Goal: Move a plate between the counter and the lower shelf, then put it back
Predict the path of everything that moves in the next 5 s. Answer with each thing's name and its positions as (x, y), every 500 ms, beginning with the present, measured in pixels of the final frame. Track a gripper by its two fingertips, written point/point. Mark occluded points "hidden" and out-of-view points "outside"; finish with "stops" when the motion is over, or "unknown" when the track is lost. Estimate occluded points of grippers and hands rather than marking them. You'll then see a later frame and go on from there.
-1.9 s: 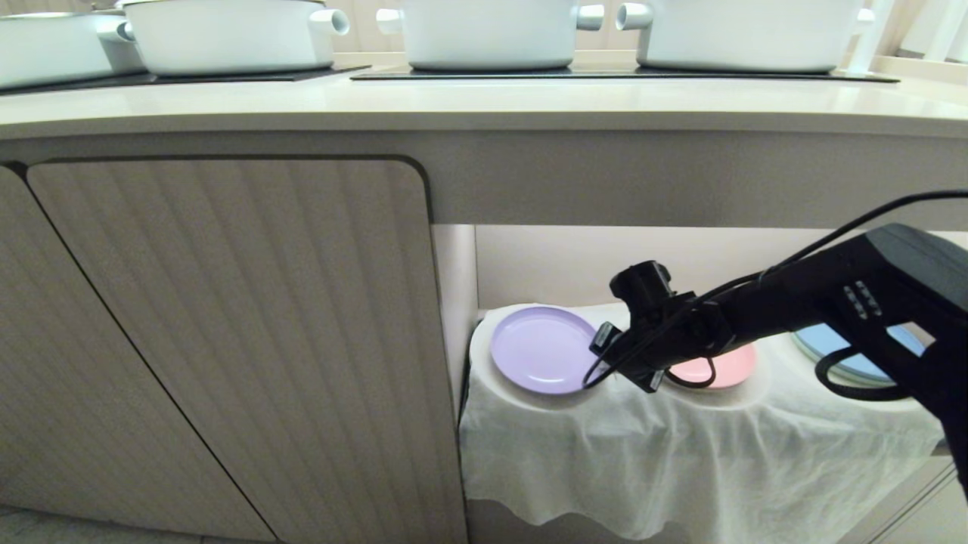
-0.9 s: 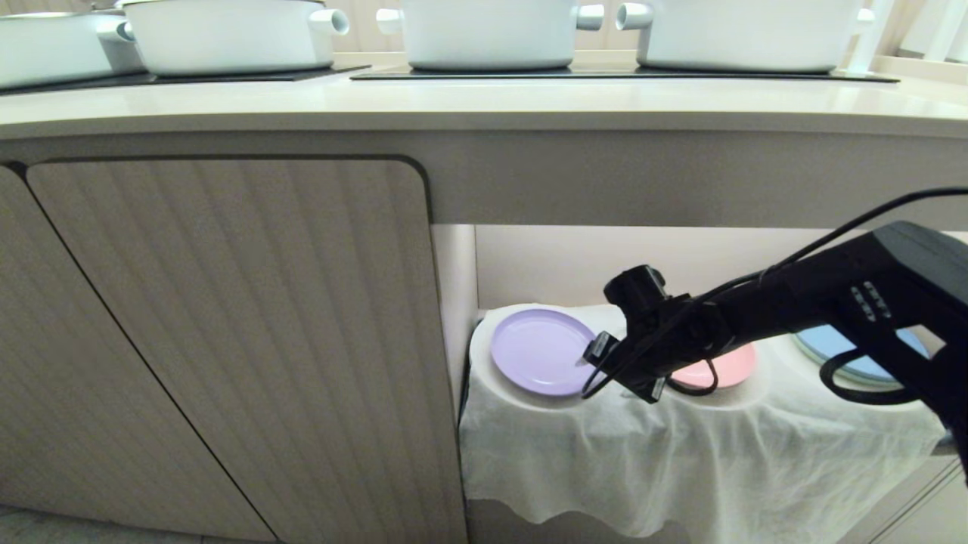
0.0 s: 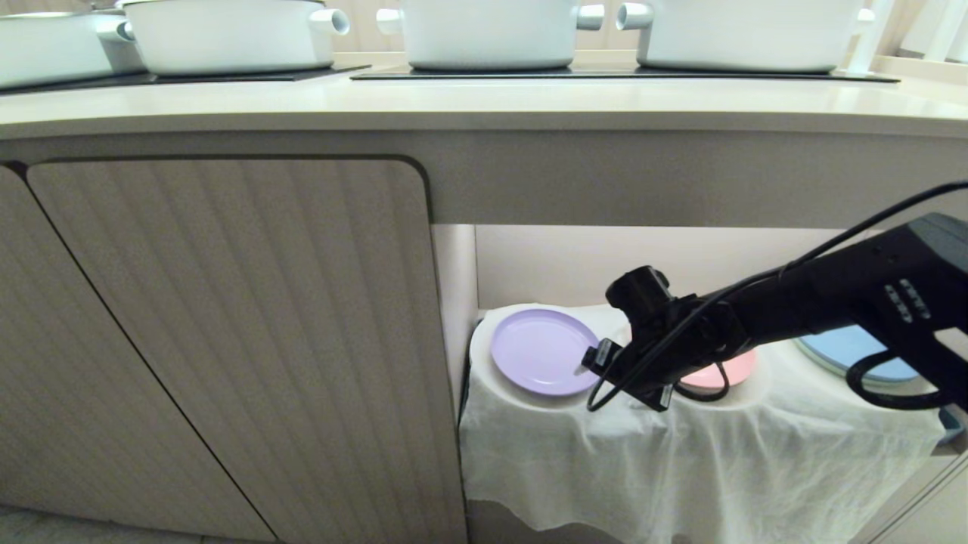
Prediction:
robot's right gripper: (578, 375)/(634, 407) (579, 393)/(641, 424) (595, 408)/(626, 422) (623, 425)/(625, 426) (649, 455)/(651, 456) (695, 480)/(698, 481) (761, 477)/(765, 478) (871, 460)/(874, 461) (901, 481)/(904, 482) (921, 502)/(925, 501) outside

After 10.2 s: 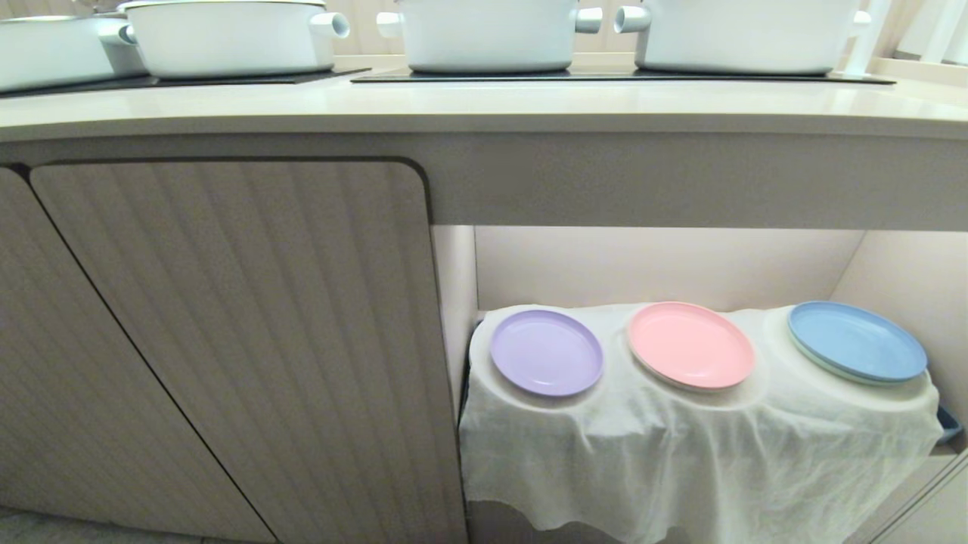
robot's right gripper: outside outside outside outside (926, 495)/(927, 490) (755, 476)/(755, 473) (652, 441)/(652, 439) (617, 422)/(618, 422) (617, 416)/(618, 416) (614, 417)/(615, 417) (602, 390)/(604, 391)

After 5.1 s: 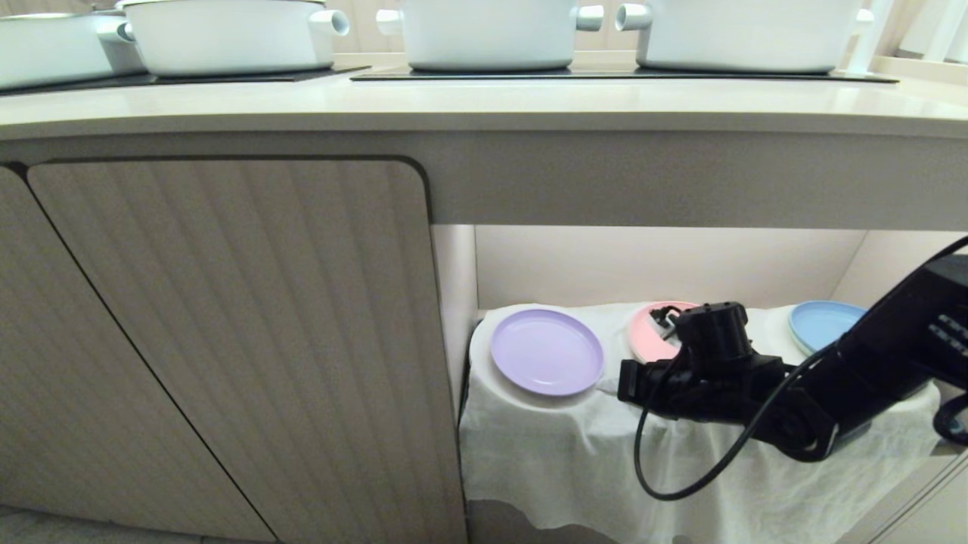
robot's right gripper: (600, 389)/(601, 390) (592, 380)/(594, 381) (586, 379)/(613, 393) (578, 367)/(617, 385) (570, 357)/(612, 376) (567, 354)/(610, 374) (551, 361)/(595, 379) (552, 364)/(597, 382) (556, 368)/(602, 386) (556, 368)/(603, 386) (566, 373)/(595, 385)

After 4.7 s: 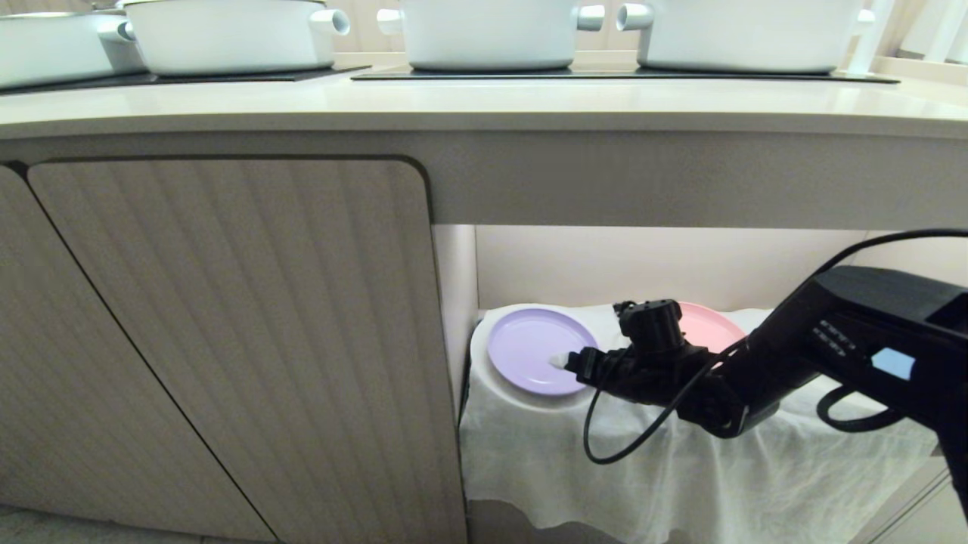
purple plate: (543, 351) (539, 351) (531, 351) (536, 353) (538, 360) (549, 378) (570, 404) (601, 451) (629, 479) (657, 507) (682, 532)
robot's right gripper: (557, 369)/(602, 387) (571, 376)/(589, 383) (578, 378)/(582, 379) (582, 382)/(585, 383) (591, 382)/(594, 383) (607, 393)/(610, 394) (632, 419)/(635, 420) (671, 466)/(675, 468) (723, 537)/(727, 539) outside outside

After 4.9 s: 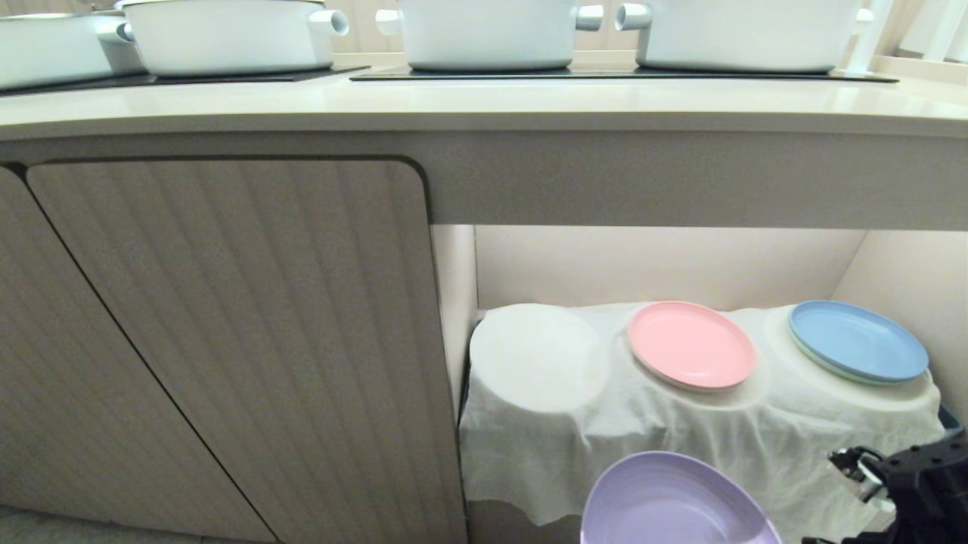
purple plate: (681, 532) (694, 534) (706, 539) (712, 533) (714, 530) (711, 525) (710, 520) (708, 518) (711, 523) stops

